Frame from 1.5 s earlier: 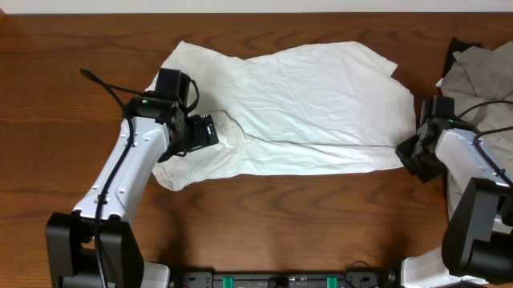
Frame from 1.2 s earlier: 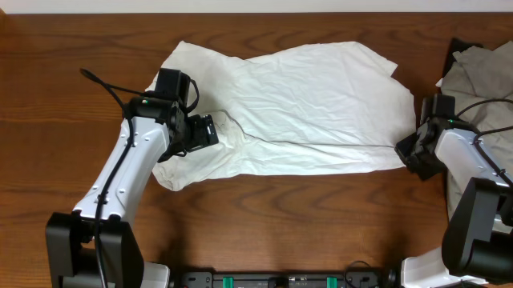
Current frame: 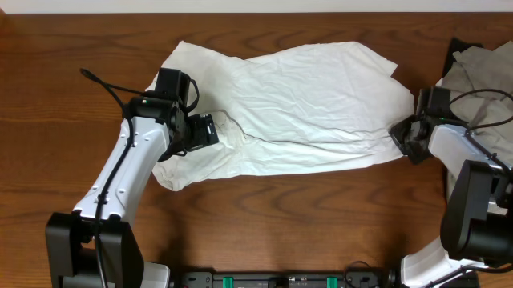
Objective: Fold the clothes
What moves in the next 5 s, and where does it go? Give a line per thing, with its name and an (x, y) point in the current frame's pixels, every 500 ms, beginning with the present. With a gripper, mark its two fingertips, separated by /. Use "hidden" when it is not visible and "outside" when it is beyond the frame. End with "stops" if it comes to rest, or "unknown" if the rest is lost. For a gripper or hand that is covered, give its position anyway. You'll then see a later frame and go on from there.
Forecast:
robot's left gripper: (176, 147)/(212, 137) (173, 147)/(209, 136) (172, 140)/(208, 130) (208, 148)/(246, 146) (226, 163)/(262, 160) (223, 148)/(257, 142) (224, 148)/(257, 141) (224, 148)/(257, 141) (224, 148)/(257, 141) (221, 147)/(253, 140) (189, 147)/(220, 136)
robot's right gripper: (401, 142)/(401, 142) (406, 147)/(406, 147) (425, 153)/(425, 153) (386, 118)/(387, 118) (327, 136)/(327, 136) (333, 155)/(333, 155) (333, 157)/(333, 157) (337, 155)/(337, 156) (341, 156)/(341, 156) (356, 150)/(356, 150) (361, 144)/(362, 145)

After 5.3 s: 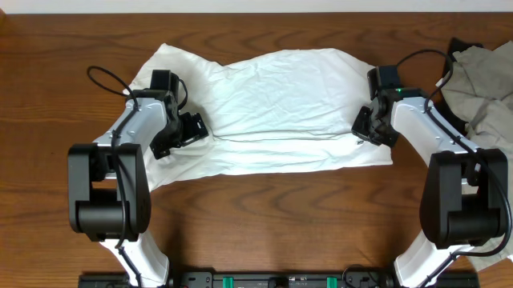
robot's left gripper: (170, 150)/(201, 136) (170, 150)/(201, 137) (160, 135)/(194, 122) (183, 145)/(216, 136) (181, 149)/(215, 140) (179, 147)/(213, 137) (165, 147)/(198, 135) (155, 150)/(187, 137) (149, 129)/(185, 115) (199, 159)/(231, 151) (201, 152)/(233, 144)
robot's right gripper: (367, 136)/(369, 137) (375, 140)/(375, 140) (374, 124)/(377, 125) (343, 155)/(343, 155) (366, 165)/(366, 166) (366, 163)/(368, 163) (392, 174)/(392, 174) (397, 178)/(397, 178) (394, 144)/(398, 146) (342, 150)/(343, 150) (341, 151)/(343, 152)

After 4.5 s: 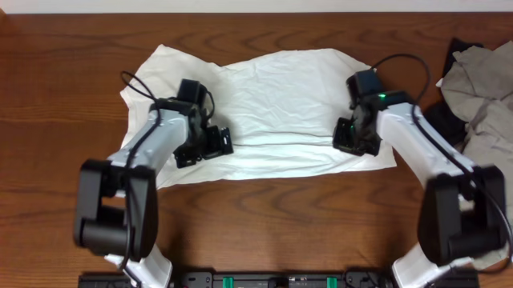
robot's left gripper: (199, 159)/(231, 151) (201, 152)/(233, 144) (200, 146)/(232, 139) (186, 151)/(219, 142) (171, 160)/(205, 152) (160, 150)/(197, 140) (167, 151)/(202, 142) (173, 156)/(207, 147) (175, 166)/(208, 157) stops
robot's right gripper: (342, 150)/(343, 150) (341, 151)/(343, 152) (351, 150)/(354, 151) (367, 151)/(372, 152) (401, 160)/(402, 161) (363, 152)/(366, 153) (348, 174)/(353, 176) (351, 170)/(354, 171) (364, 166)/(369, 168) (368, 164)/(372, 166) (362, 161)/(362, 161)

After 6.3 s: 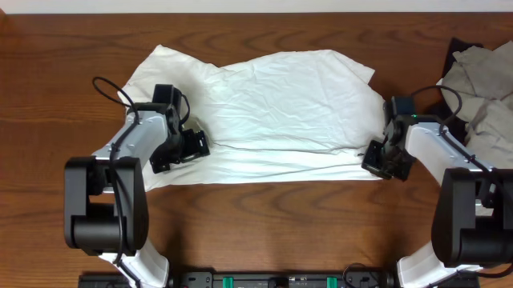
robot's left gripper: (170, 164)/(203, 154) (163, 167)/(197, 158) (150, 151)/(187, 140) (135, 107)/(176, 94) (147, 69)/(184, 55) (149, 52)/(181, 37) (153, 47)/(184, 35) (155, 60)/(185, 49) (156, 66)/(185, 55) stops
robot's right gripper: (375, 174)/(375, 174) (385, 181)/(385, 181) (399, 175)/(400, 176) (375, 104)/(416, 118) (364, 30)/(401, 41) (339, 46)/(369, 56) (324, 58)/(356, 62) (329, 64)/(361, 68) (331, 54)/(363, 58) (341, 50)/(373, 55) (343, 54)/(367, 59)

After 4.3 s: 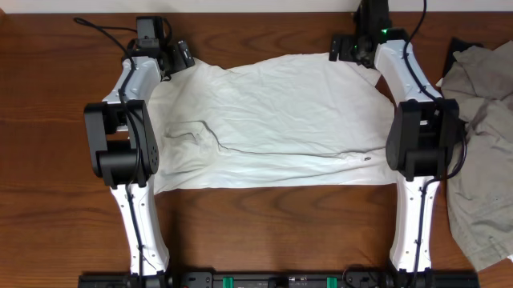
white T-shirt: (260, 123) (260, 123) (260, 123) (260, 123) (260, 123) (264, 124) (265, 125) (265, 129) (266, 134) (266, 139) (266, 144)
robot's left gripper: (156, 66)/(185, 56) (156, 67)/(185, 56) (156, 67)/(185, 56) (156, 67)/(185, 56) (159, 66)/(182, 58) (169, 63)/(172, 62) (168, 60)/(169, 60) (165, 66)/(165, 66) (164, 80)/(164, 80) (165, 96)/(166, 95) (166, 104)/(167, 104)
robot's right gripper: (335, 50)/(367, 55) (340, 53)/(370, 60) (344, 55)/(364, 59) (340, 62)/(360, 66) (345, 66)/(349, 66) (365, 70)/(365, 70) (365, 71)/(365, 71) (368, 85)/(368, 85) (375, 88)/(375, 88) (383, 97)/(383, 97) (386, 108)/(386, 108)

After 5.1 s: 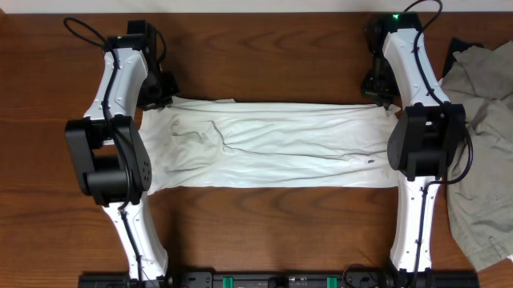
robot's left gripper: (165, 105)/(166, 105) (164, 115)/(165, 114) (154, 119)/(165, 117) (147, 110)/(175, 103) (143, 89)/(174, 82) (152, 103)/(182, 97) (163, 110)/(186, 105) (174, 114)/(175, 114) (172, 126)/(173, 125) (165, 142)/(166, 142) (147, 139)/(183, 133)
robot's right gripper: (387, 109)/(387, 109) (391, 103)/(391, 103) (366, 103)/(390, 105) (357, 95)/(397, 99) (353, 94)/(391, 99) (349, 114)/(386, 118) (348, 113)/(385, 117) (350, 116)/(384, 119) (352, 121)/(386, 124) (358, 114)/(395, 118) (356, 113)/(398, 117)

